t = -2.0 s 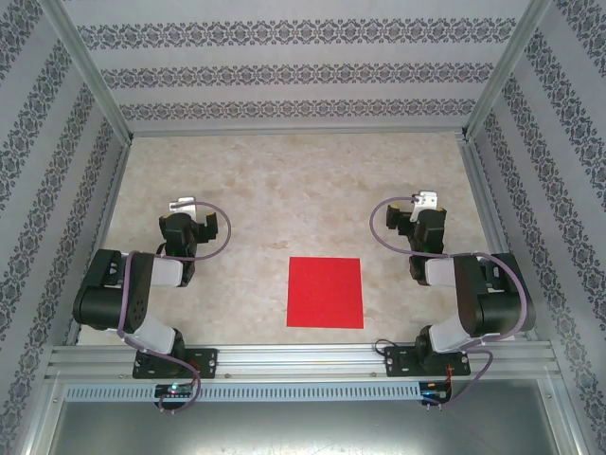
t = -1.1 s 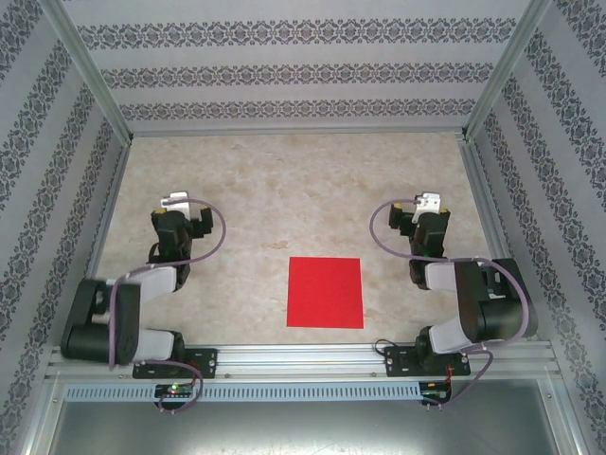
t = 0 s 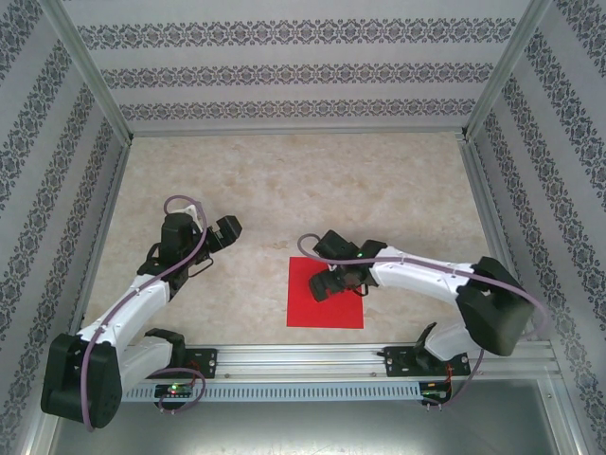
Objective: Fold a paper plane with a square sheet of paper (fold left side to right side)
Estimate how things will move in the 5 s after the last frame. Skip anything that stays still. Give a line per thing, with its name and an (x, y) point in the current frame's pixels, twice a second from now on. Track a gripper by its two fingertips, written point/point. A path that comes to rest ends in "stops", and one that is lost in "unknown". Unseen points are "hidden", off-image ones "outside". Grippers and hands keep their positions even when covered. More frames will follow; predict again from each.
red square paper sheet: (325, 292) (320, 287) (308, 244) (308, 244) (308, 244) (305, 246) (306, 240) (307, 234) (305, 218) (303, 199) (302, 206)
robot's left gripper: (213, 235)/(237, 223) (205, 235)/(231, 223) (208, 235)/(233, 223) (274, 236)/(287, 230) (284, 250)/(295, 245) (282, 252)/(288, 249) (282, 252)/(288, 249) (256, 224)/(271, 217) (251, 192)/(265, 190) (276, 176)/(283, 187) (286, 186)/(286, 187)
robot's right gripper: (320, 289)/(350, 276) (305, 284)/(334, 271) (288, 234)/(317, 225) (310, 217)/(339, 211) (308, 227)/(337, 221) (299, 237)/(326, 230) (302, 242)/(320, 237) (308, 234)/(315, 233) (318, 188)/(321, 186) (308, 192)/(309, 186) (321, 178)/(331, 171)

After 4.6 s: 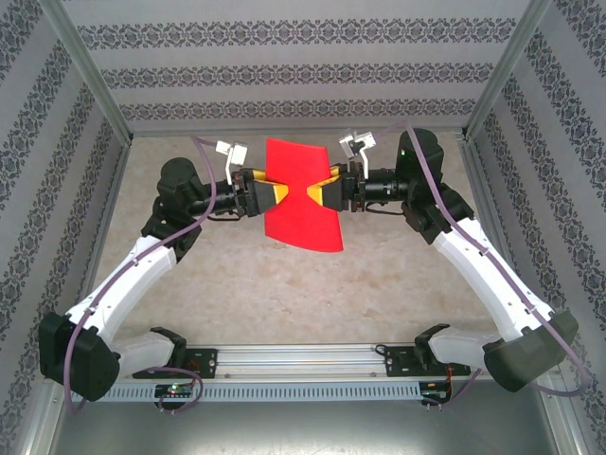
red square paper sheet: (302, 195) (302, 209) (301, 222) (294, 229) (295, 228) (299, 228) (302, 228) (305, 228) stops
robot's left gripper: (283, 180)/(288, 189) (287, 188)/(288, 188) (280, 213)/(281, 213) (273, 218)/(274, 218) (278, 216)/(288, 210) (294, 220)/(305, 213) (297, 217)/(303, 213) (295, 217)/(302, 213) (286, 223)/(299, 218) (290, 231)/(301, 227) (290, 231)/(301, 227)
robot's right gripper: (308, 192)/(309, 186) (324, 177)/(339, 170) (332, 200)/(351, 201) (321, 227)/(322, 228) (319, 232)/(321, 233) (320, 222)/(328, 225) (306, 214)/(313, 220) (311, 222)/(311, 222) (319, 226)/(319, 226) (319, 224)/(323, 226) (332, 218)/(339, 221)

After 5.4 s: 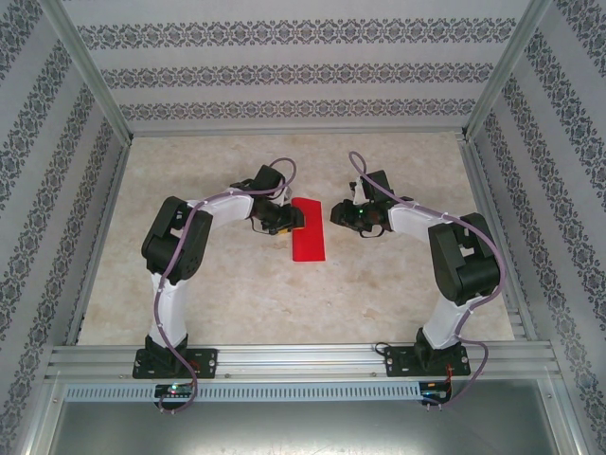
robot's left gripper: (290, 231)/(302, 228) (290, 231)/(302, 228) (290, 231)/(303, 228) (290, 231)/(303, 228) (290, 231)/(303, 228) (290, 231)/(303, 228) (290, 231)/(303, 228) (290, 231)/(303, 227) (287, 219)/(299, 217) (310, 234)/(314, 233) (302, 236)/(306, 235)
robot's right gripper: (332, 219)/(340, 221) (333, 219)/(340, 221) (332, 219)/(339, 221) (328, 221)/(335, 223) (324, 223)/(328, 224) (319, 229)/(320, 230) (320, 234)/(321, 234) stops

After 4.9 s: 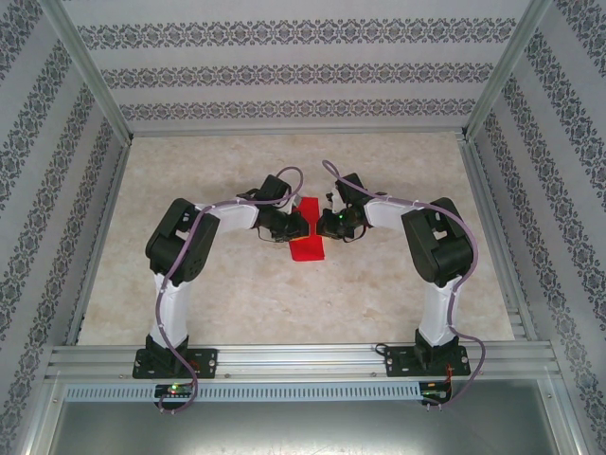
robot's left gripper: (304, 236)/(308, 235) (286, 235)/(290, 234) (299, 228)/(303, 227) (300, 235)/(304, 234) (302, 235)/(305, 235) (303, 237)/(307, 236) (303, 253)/(307, 253) (300, 271)/(304, 271) (308, 239)/(312, 239) stops
robot's right gripper: (318, 234)/(320, 235) (317, 235)/(318, 235) (317, 235)/(318, 235) (316, 233)/(318, 234) (309, 206)/(310, 206) (309, 215)/(310, 215) (309, 217)/(311, 217) (309, 217)/(311, 218) (309, 217)/(311, 218) (309, 214)/(312, 215) (319, 235)/(321, 236)

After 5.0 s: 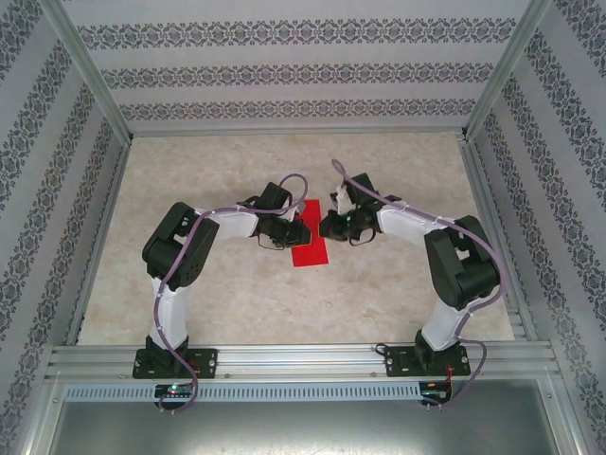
robot's left gripper: (307, 243)/(310, 242) (307, 239)/(311, 238) (304, 234)/(308, 233) (297, 226)/(301, 226) (293, 211)/(297, 210) (287, 193)/(291, 191) (286, 210)/(290, 208) (294, 230)/(298, 229) stops
robot's right gripper: (320, 234)/(321, 235) (318, 255)/(319, 256) (318, 255)/(320, 256) (319, 255)/(320, 255) (319, 255)/(320, 255) (317, 254)/(320, 255) (327, 223)/(340, 228) (329, 227)/(347, 235) (326, 227)/(343, 236) (318, 244)/(331, 251) (313, 241)/(323, 249)

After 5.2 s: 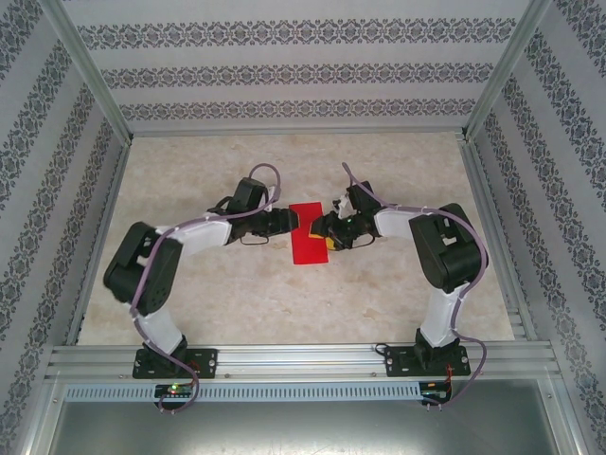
robot's left gripper: (286, 227)/(299, 224) (306, 245)/(326, 257) (313, 249)/(334, 264) (314, 250)/(321, 255) (317, 252)/(318, 253) (313, 248)/(314, 249) (307, 247)/(308, 247) (301, 246)/(301, 246) (297, 242)/(297, 243) stops
robot's right gripper: (310, 235)/(319, 243) (308, 217)/(316, 225) (309, 218)/(317, 226) (309, 219)/(317, 226) (310, 217)/(320, 225) (346, 189)/(356, 197) (353, 235)/(353, 235) (330, 247)/(330, 247) (326, 254)/(326, 254) stops

